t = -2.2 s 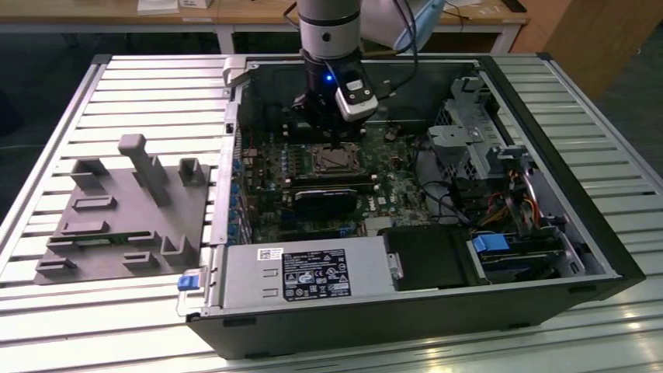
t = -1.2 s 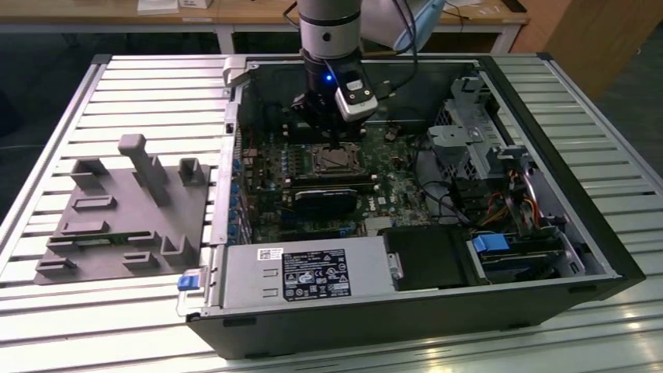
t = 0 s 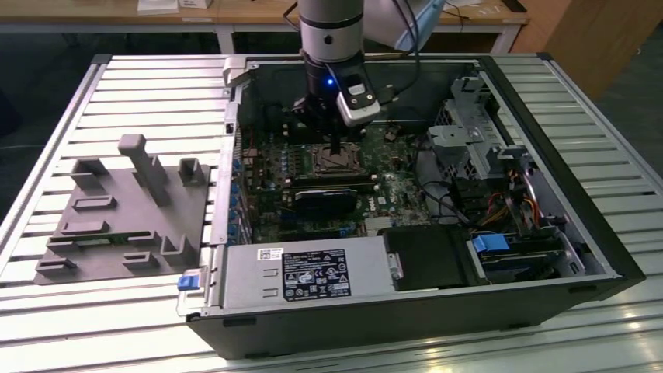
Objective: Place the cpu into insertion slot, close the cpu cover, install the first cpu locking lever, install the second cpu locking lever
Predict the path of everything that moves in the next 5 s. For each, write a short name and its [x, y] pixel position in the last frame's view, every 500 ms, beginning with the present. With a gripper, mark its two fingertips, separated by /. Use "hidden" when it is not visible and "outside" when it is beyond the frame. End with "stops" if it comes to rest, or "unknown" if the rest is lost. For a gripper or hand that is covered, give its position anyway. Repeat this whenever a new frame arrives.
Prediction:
metal cpu locking lever: [357, 159] [357, 159] [356, 159] [354, 159] [352, 160] [350, 161] [348, 162] [345, 163] [343, 165] stops
gripper: [338, 150]/[338, 150] [339, 156]/[339, 156] [339, 160]/[339, 160] [337, 161]/[337, 161] [335, 163]/[335, 163] [333, 166]/[333, 166] [331, 168]/[331, 168] [329, 168]/[329, 168] stops

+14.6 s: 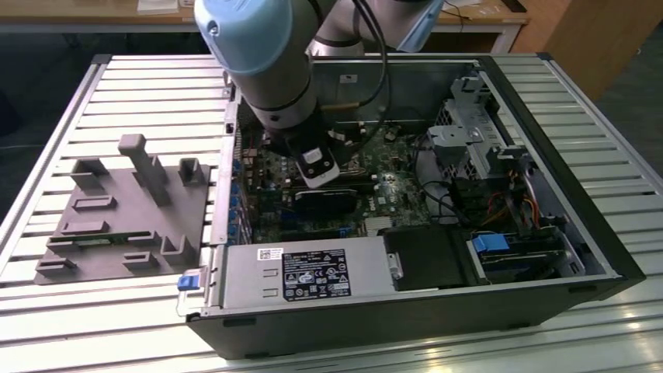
gripper: [316, 163]/[316, 163] [322, 165]/[322, 165] [330, 165]/[329, 165] [335, 168]/[335, 168] [338, 170]/[338, 170] [338, 168]/[338, 168] [338, 164]/[338, 164] [339, 164]/[339, 164] [339, 161]/[339, 161] [338, 156]/[338, 156] [339, 153]/[338, 153]

